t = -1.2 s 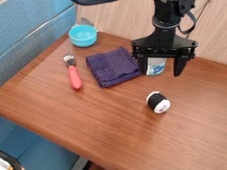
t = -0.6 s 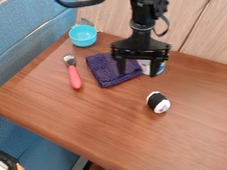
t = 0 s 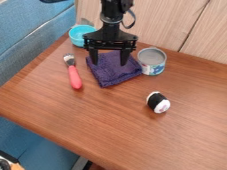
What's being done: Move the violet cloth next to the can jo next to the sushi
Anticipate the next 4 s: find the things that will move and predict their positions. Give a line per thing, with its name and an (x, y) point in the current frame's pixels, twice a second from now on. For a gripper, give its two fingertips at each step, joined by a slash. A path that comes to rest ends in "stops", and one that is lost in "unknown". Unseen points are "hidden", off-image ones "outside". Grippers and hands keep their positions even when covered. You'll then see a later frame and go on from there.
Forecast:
violet cloth: (113, 67) (114, 68) (114, 73) (115, 78) (116, 92) (117, 107) (118, 113) (118, 119) (118, 122)
black robot gripper: (95, 65)/(123, 66) (95, 66)/(121, 66) (98, 72)/(123, 73) (102, 78)/(126, 80) (102, 93)/(128, 95) (102, 105)/(130, 109) (104, 103)/(134, 107) (107, 100)/(138, 105) (109, 98)/(141, 104)

